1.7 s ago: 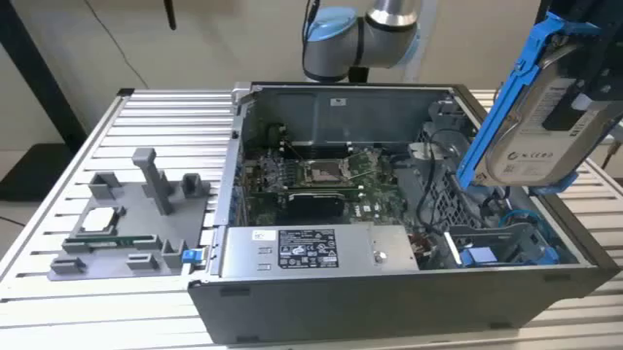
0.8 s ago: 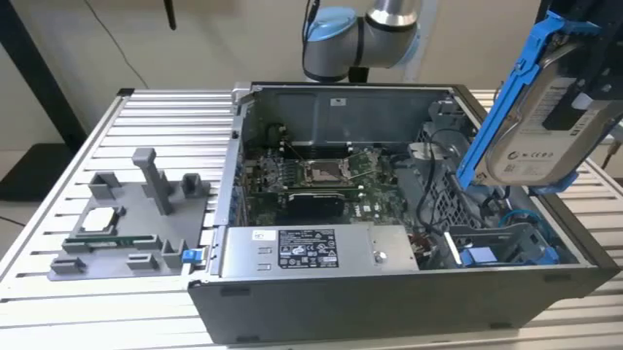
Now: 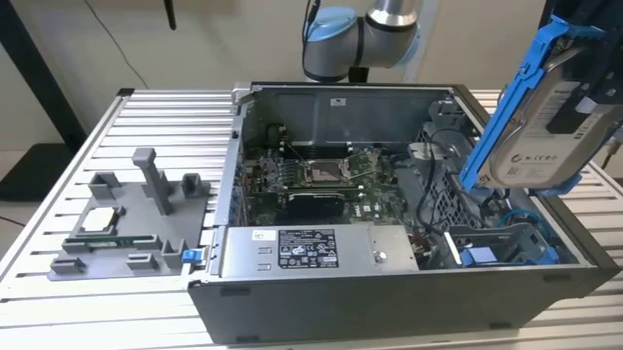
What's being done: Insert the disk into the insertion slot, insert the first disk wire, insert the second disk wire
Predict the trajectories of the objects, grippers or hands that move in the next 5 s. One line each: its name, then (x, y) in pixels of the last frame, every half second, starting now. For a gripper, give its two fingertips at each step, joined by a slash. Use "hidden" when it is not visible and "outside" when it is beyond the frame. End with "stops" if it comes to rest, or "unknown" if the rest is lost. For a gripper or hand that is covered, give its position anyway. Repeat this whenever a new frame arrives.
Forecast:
hard disk in blue caddy: (551, 114) (554, 120) (557, 126) (560, 132) (561, 140) (561, 148) (559, 156) (557, 161) (555, 164) stops
gripper: (549, 123)/(549, 123) (554, 127)/(554, 127) (557, 133)/(557, 133) (558, 139)/(558, 139) (559, 146)/(559, 146) (559, 154)/(559, 154) (557, 161)/(557, 161) (555, 167)/(555, 167) (553, 169)/(553, 169) stops

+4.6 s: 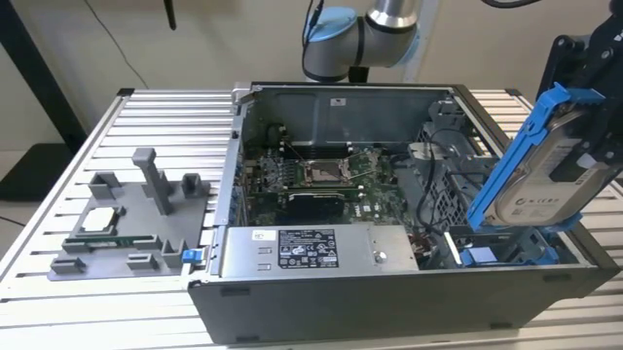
hard disk in blue caddy: (555, 164) (552, 167) (550, 171) (548, 174) (545, 177) (545, 177) (545, 177) (542, 183) (538, 188) (535, 191) (533, 189)
gripper: (553, 169)/(553, 169) (551, 172)/(551, 172) (548, 176)/(548, 176) (545, 180)/(545, 180) (544, 181)/(544, 181) (544, 182)/(544, 182) (544, 182)/(544, 182) (541, 185)/(541, 185) (538, 190)/(538, 190) (536, 195)/(536, 195) (530, 197)/(530, 197)

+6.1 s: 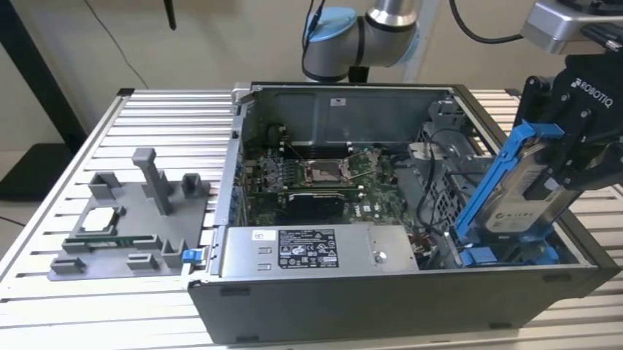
hard disk in blue caddy: (528, 186) (526, 187) (524, 189) (522, 191) (521, 193) (520, 195) (519, 197) (518, 199) (515, 204) (506, 221) (496, 237)
gripper: (528, 188)/(528, 188) (526, 190)/(526, 190) (523, 191)/(523, 191) (522, 192)/(522, 192) (521, 194)/(521, 194) (520, 195)/(520, 195) (521, 197)/(521, 197) (521, 198)/(521, 198) (518, 203)/(518, 203) (514, 208)/(514, 208) (510, 213)/(510, 213)

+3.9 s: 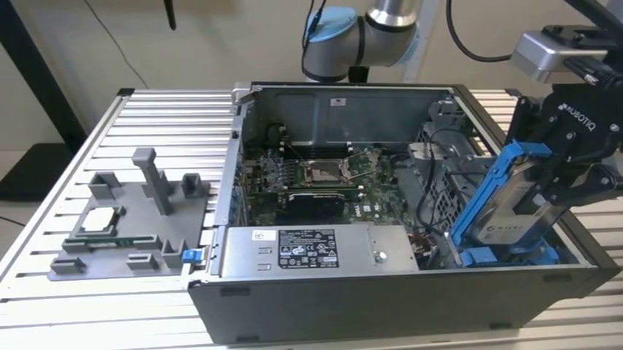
hard disk in blue caddy: (517, 201) (507, 217) (498, 233) (488, 250) (481, 263) (479, 265) (478, 267) stops
gripper: (519, 202)/(519, 202) (515, 207)/(515, 207) (511, 212)/(511, 212) (508, 216)/(508, 216) (497, 179)/(538, 237) (505, 166)/(549, 224) (507, 161)/(552, 219) (507, 161)/(553, 219) (506, 160)/(551, 218) (501, 159)/(545, 215) (497, 158)/(539, 214)

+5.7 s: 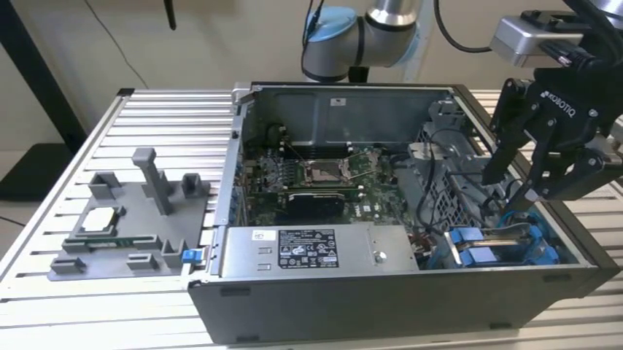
gripper: (491, 158)/(533, 214) (491, 158)/(533, 214) (491, 158)/(533, 214) (491, 159)/(532, 215) (484, 158)/(524, 214) (480, 153)/(518, 206) (478, 149)/(515, 201) stops

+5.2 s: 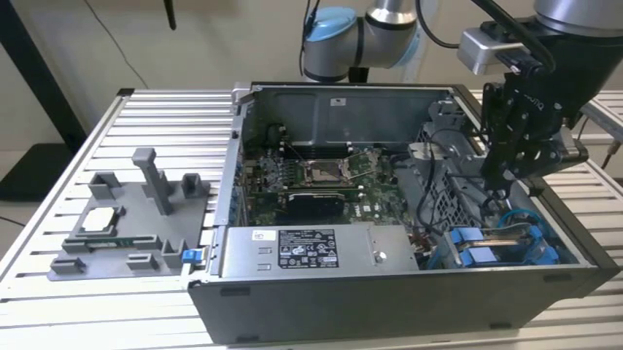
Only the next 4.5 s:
gripper: (482, 149)/(520, 200) (483, 147)/(522, 197) (482, 146)/(521, 197) (480, 141)/(516, 193) (494, 175)/(494, 175) (495, 176)/(495, 176) (494, 177)/(494, 177) (494, 177)/(494, 177) (481, 146)/(518, 199) (481, 147)/(518, 200)

